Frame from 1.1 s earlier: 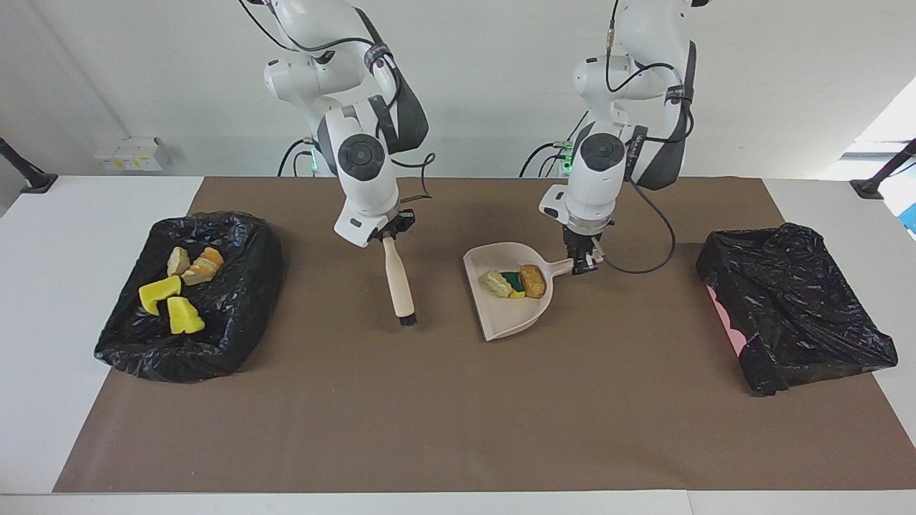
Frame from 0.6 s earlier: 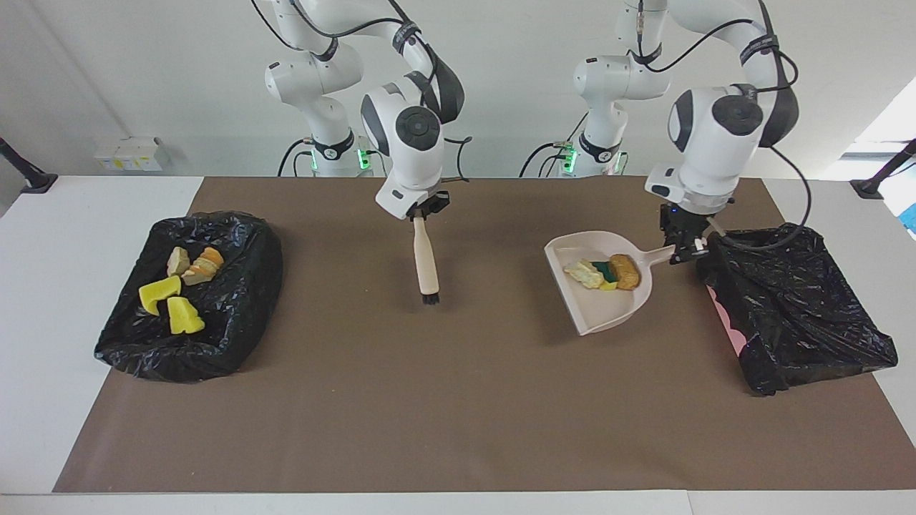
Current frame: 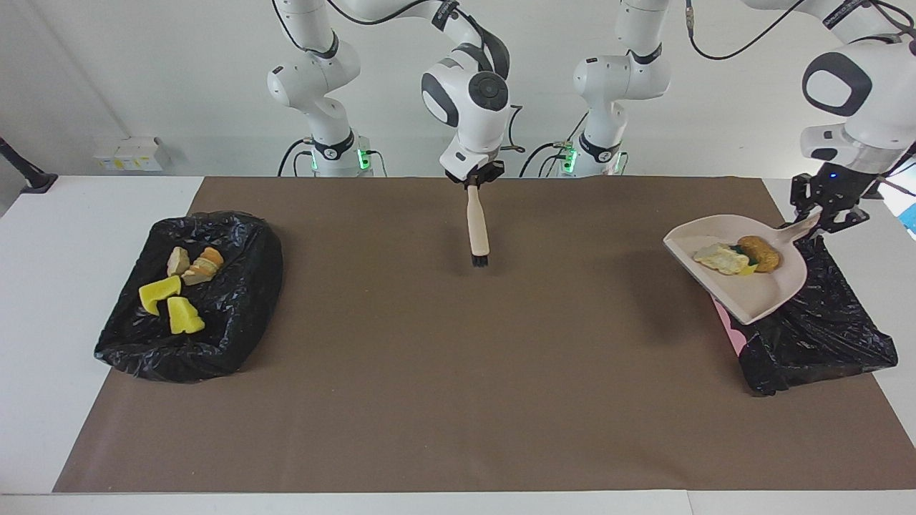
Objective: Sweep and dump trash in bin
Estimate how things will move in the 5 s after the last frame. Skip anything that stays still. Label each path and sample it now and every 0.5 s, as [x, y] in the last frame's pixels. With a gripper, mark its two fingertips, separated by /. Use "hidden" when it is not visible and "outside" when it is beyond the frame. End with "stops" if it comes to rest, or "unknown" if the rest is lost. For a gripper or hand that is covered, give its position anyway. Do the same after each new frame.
beige dustpan: [740, 265] [816, 263] [846, 258] [853, 249] [849, 230] [746, 265] [661, 305] [578, 335] [521, 357] [500, 365] [493, 363]
pale pastry piece: [720, 259] [791, 256] [802, 257] [769, 285] [766, 285] hidden [766, 285] stops
yellow-green sponge piece: [741, 259] [816, 255] [824, 253] [779, 264] [777, 267] hidden [777, 267] stops
brown bread roll: [759, 253] [839, 249] [848, 245] [806, 263] [816, 285] [809, 280] stops
robot's left gripper: [801, 226]/[813, 236] [890, 216]/[904, 226] outside outside outside [806, 202]/[821, 211] [692, 235]/[707, 241] [581, 266]/[595, 269] [509, 290]/[522, 291] [491, 304]/[504, 304] [484, 299]/[499, 300]
robot's right gripper: [466, 188]/[476, 187] [481, 198]/[490, 198] [477, 195]/[507, 195] [462, 194]/[501, 193] [423, 203]/[465, 202] [365, 216]/[410, 210] [277, 228]/[327, 223] [210, 212]/[263, 209] [207, 193]/[258, 193] [201, 185]/[252, 186] [200, 185]/[252, 186]

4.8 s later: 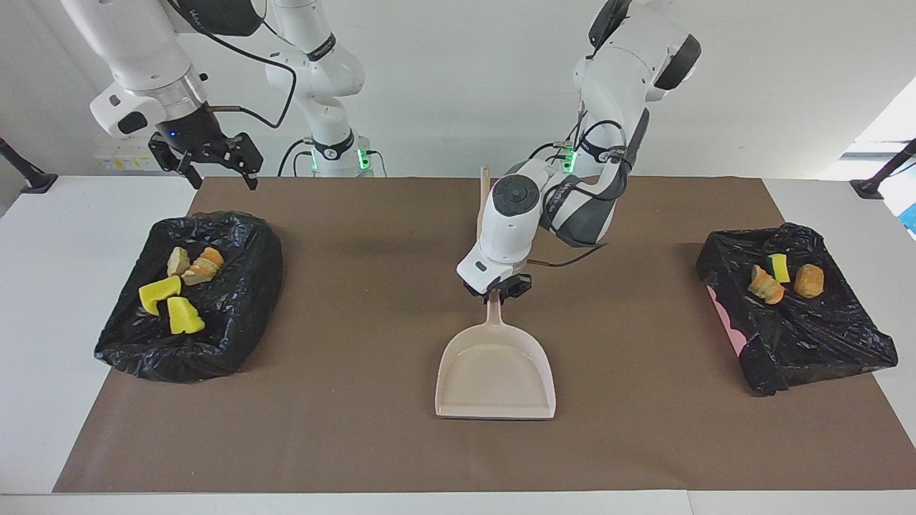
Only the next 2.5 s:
robot's left gripper: [487, 301]/[500, 302] [477, 296]/[509, 297] [536, 274]/[580, 275] [645, 215]/[696, 220] [707, 171]/[761, 178] [697, 167]/[752, 174]

